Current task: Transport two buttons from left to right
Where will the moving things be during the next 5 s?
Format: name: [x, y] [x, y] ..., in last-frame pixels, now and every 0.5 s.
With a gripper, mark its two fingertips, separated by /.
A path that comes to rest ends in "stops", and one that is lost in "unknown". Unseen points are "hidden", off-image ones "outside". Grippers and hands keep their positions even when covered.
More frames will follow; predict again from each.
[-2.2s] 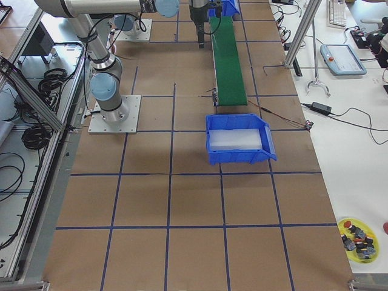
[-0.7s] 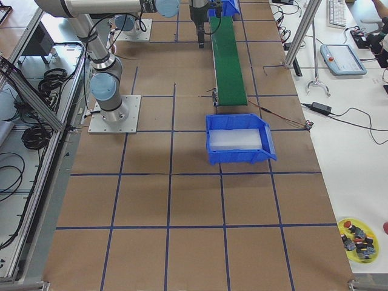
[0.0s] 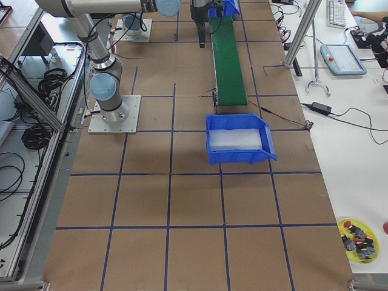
robot's left gripper: outside outside outside outside outside/[207, 3] [205, 4]/[206, 10] [204, 7]/[205, 12] [205, 8]/[205, 11] outside outside outside

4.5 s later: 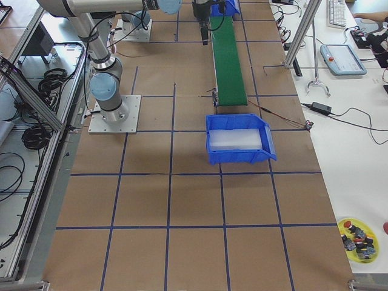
yellow-capped push button: hidden hidden hidden [226, 16] [224, 20] [222, 25] [222, 27] [222, 29] [223, 32] [223, 34] [223, 36]
robot's left gripper: outside outside [227, 8]/[229, 11] [224, 20]/[226, 23] [221, 24]/[222, 27] [224, 15]/[226, 22] outside/[227, 6] outside outside outside outside

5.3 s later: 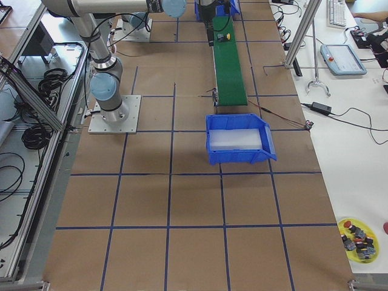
yellow-capped push button: [224, 38] [224, 40] [224, 42] [224, 44] [225, 47] [225, 49] [226, 51] [226, 53] [226, 56] [226, 58] [227, 60]
robot's left gripper: outside [218, 2]/[219, 8] [218, 5]/[218, 12] [218, 6]/[219, 12] [219, 7]/[219, 10] outside/[221, 2] outside outside outside [227, 4]/[228, 7] [226, 11]/[227, 14]

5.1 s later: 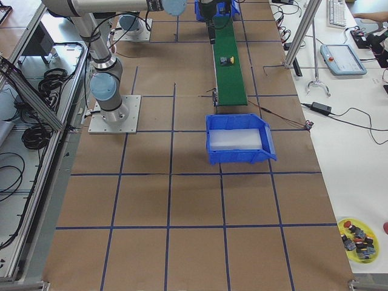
yellow-capped push button: [227, 61] [227, 63] [227, 66] [228, 68] [228, 71] [229, 74] [229, 76] [230, 79] [232, 79] [235, 78] [243, 88]
red-capped push button: [226, 10] [223, 18] [221, 22] hidden hidden hidden hidden hidden hidden hidden hidden
robot's left gripper: [226, 12]/[227, 15] [223, 17]/[224, 20] [223, 17]/[223, 22] [225, 9]/[226, 16] outside/[224, 0] outside outside stops
robot's right gripper: [211, 32]/[213, 44] [211, 31]/[213, 43] [211, 32]/[213, 43] [214, 37]/[216, 49] [229, 45]/[232, 57] [238, 59]/[241, 71] [237, 67]/[239, 79] [231, 72]/[233, 83] [229, 77]/[231, 87] [234, 78]/[235, 83] [247, 80]/[249, 85]

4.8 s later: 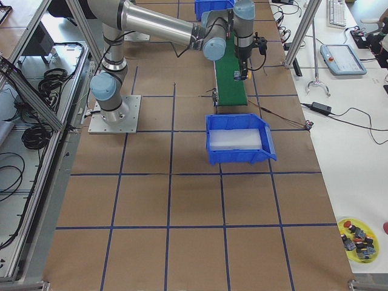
yellow-capped push button: [241, 75] [244, 103] [246, 129] [239, 133] [231, 137] [225, 141] stops
red-capped push button: hidden hidden [224, 39] [225, 41] [225, 43] [225, 45] [225, 47] [225, 49] [226, 51] [226, 53] [227, 55]
robot's right gripper: [241, 74]/[241, 79] [251, 98]/[254, 104] [248, 124]/[250, 131] [238, 136]/[240, 143] [228, 136]/[230, 142] [225, 138]/[227, 145] [223, 138]/[226, 146] [228, 131]/[232, 146] [241, 112]/[244, 129] [243, 73]/[244, 88] [239, 53]/[242, 66]

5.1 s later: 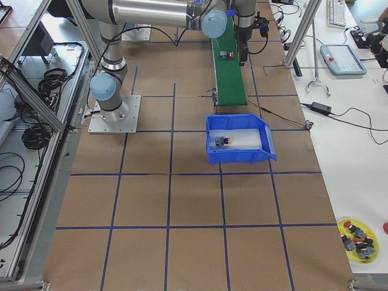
red-capped push button: [227, 55] [227, 57] [227, 60] [228, 62] [228, 64] [228, 66] [228, 68] [229, 70] [229, 72] [230, 75] [229, 77]
robot's right gripper: [240, 52]/[242, 65] [235, 52]/[238, 64] [226, 55]/[227, 67] [227, 58]/[229, 70] [230, 60]/[231, 72] [230, 63]/[231, 75] [233, 65]/[234, 77] [233, 65]/[233, 77] [230, 64]/[230, 76] [231, 68]/[231, 79] [231, 72]/[231, 82]

